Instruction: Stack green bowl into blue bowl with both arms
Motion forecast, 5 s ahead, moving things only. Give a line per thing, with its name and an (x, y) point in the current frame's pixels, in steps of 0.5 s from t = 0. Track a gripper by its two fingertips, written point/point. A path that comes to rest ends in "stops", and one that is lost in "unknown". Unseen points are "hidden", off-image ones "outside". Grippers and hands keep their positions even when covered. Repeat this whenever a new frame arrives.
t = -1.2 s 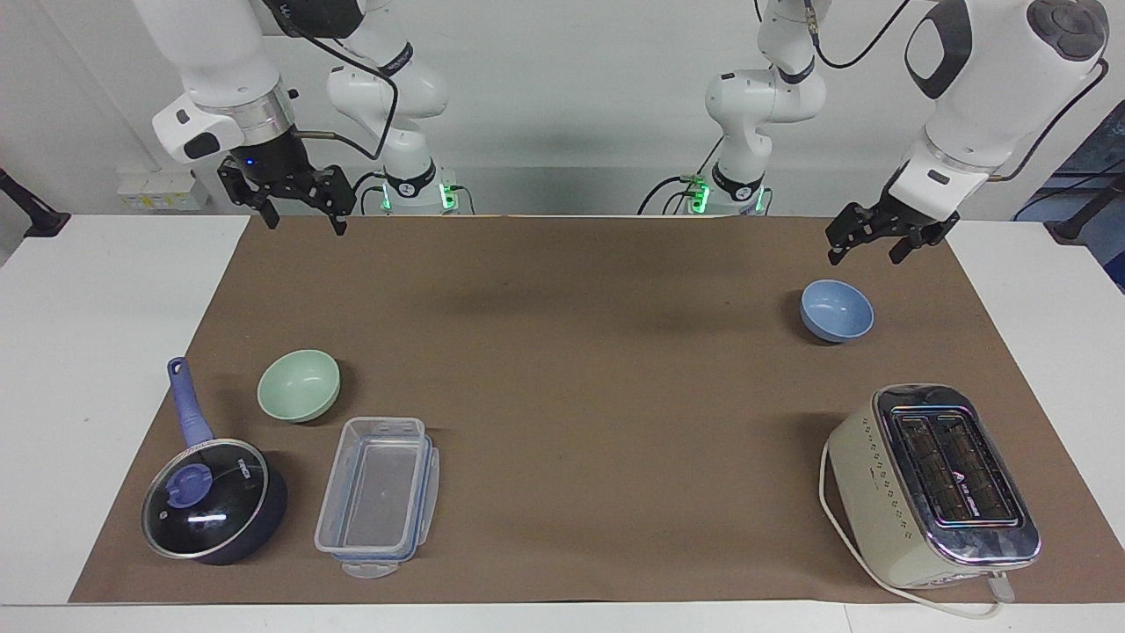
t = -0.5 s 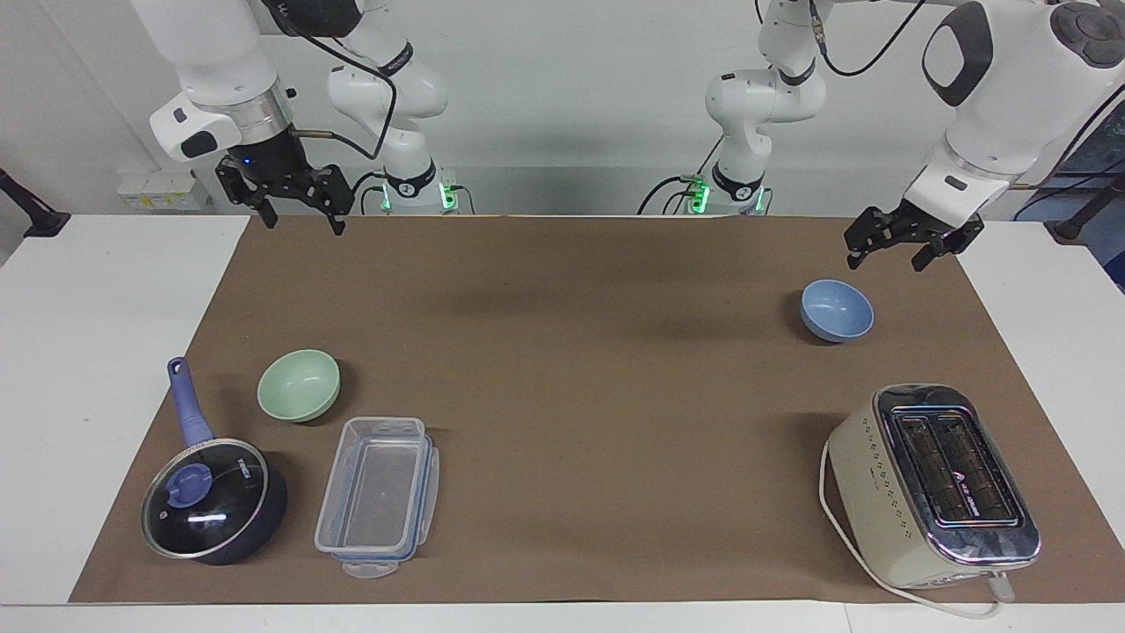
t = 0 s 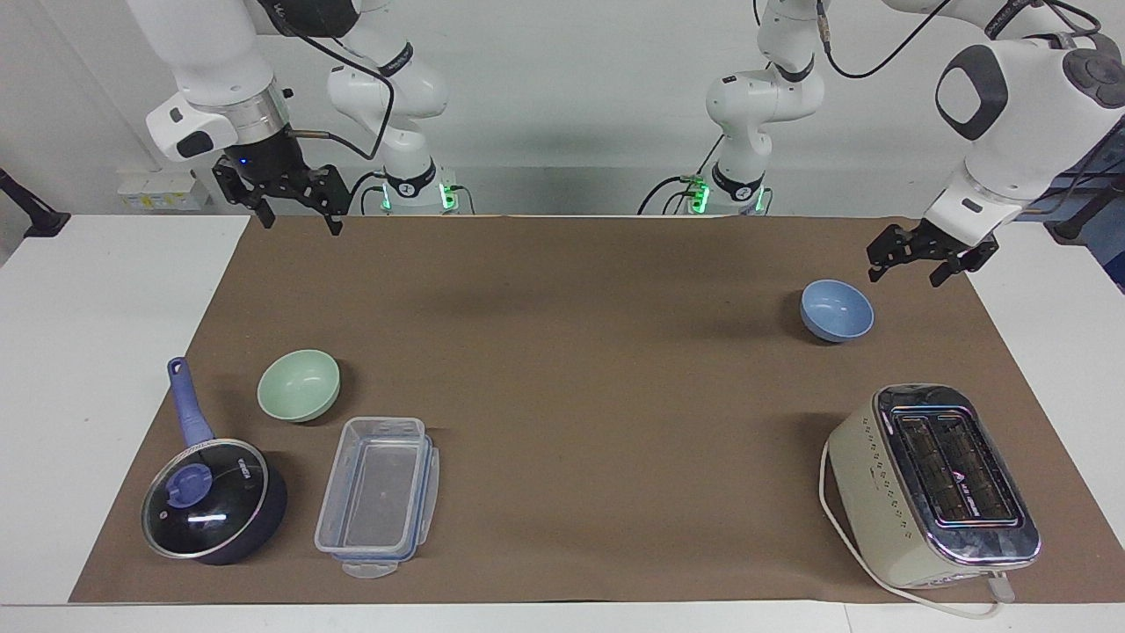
blue bowl: (837, 311) (837, 311) (837, 311) (833, 311) (824, 303) (767, 295) (670, 294) (570, 296) stops
green bowl: (299, 385) (299, 385) (299, 385) (299, 385) (299, 385) (299, 385) (299, 385) (297, 389) (288, 397) (326, 332) (442, 286)
robot's left gripper: (877, 277)/(935, 280) (881, 298)/(934, 304) (851, 316)/(898, 322) (861, 322)/(870, 323) (874, 308)/(877, 309) (786, 301)/(788, 301) (660, 296)/(662, 296) (590, 303)/(598, 303) (633, 329)/(676, 326) (751, 329)/(800, 329) (822, 276)/(878, 280)
robot's right gripper: (272, 223)/(335, 229) (255, 230)/(318, 239) (236, 258)/(292, 272) (240, 309)/(280, 332) (256, 349)/(286, 376) (257, 357)/(284, 384) (258, 358)/(284, 385) (278, 376)/(283, 381) (263, 362)/(264, 363) (298, 297)/(300, 298) (415, 282)/(417, 282)

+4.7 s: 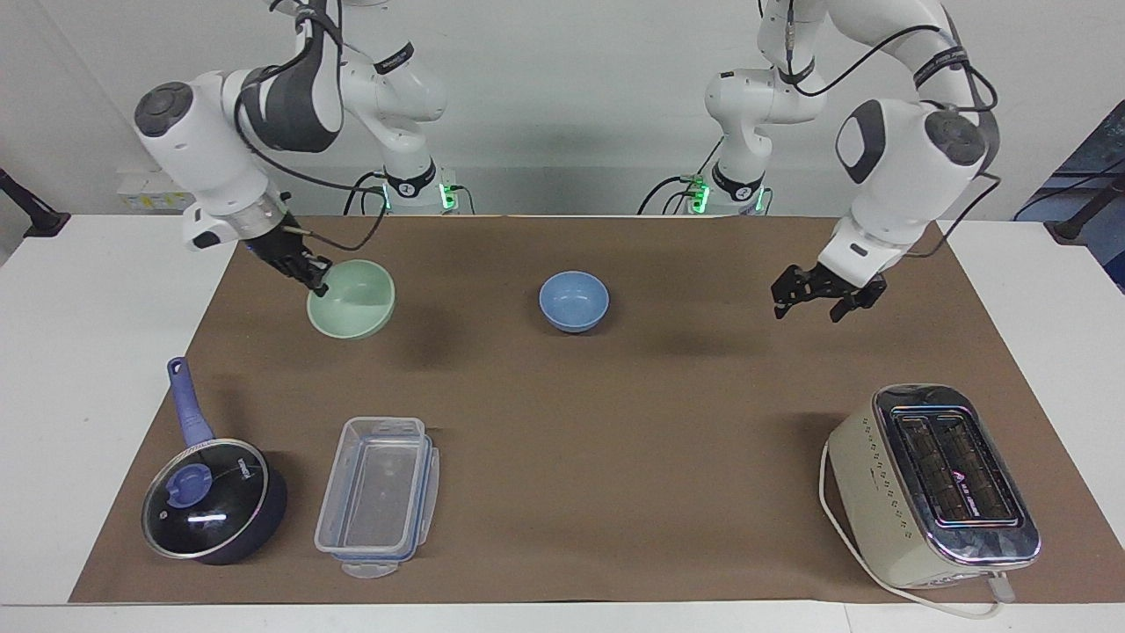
green bowl: (350, 301) (491, 278) (570, 273) (578, 283) (577, 287) (577, 292) stops
robot's left gripper: (791, 311)/(843, 314) (831, 258)/(889, 262) stops
robot's right gripper: (344, 288)/(346, 288) (452, 282)/(454, 282) (534, 280)/(536, 279) (545, 290)/(547, 290) (544, 297)/(546, 296) (544, 300)/(546, 300) (544, 301)/(546, 300) (541, 303)/(545, 303) (510, 296)/(551, 291) (387, 273)/(441, 274) (290, 234)/(352, 242)

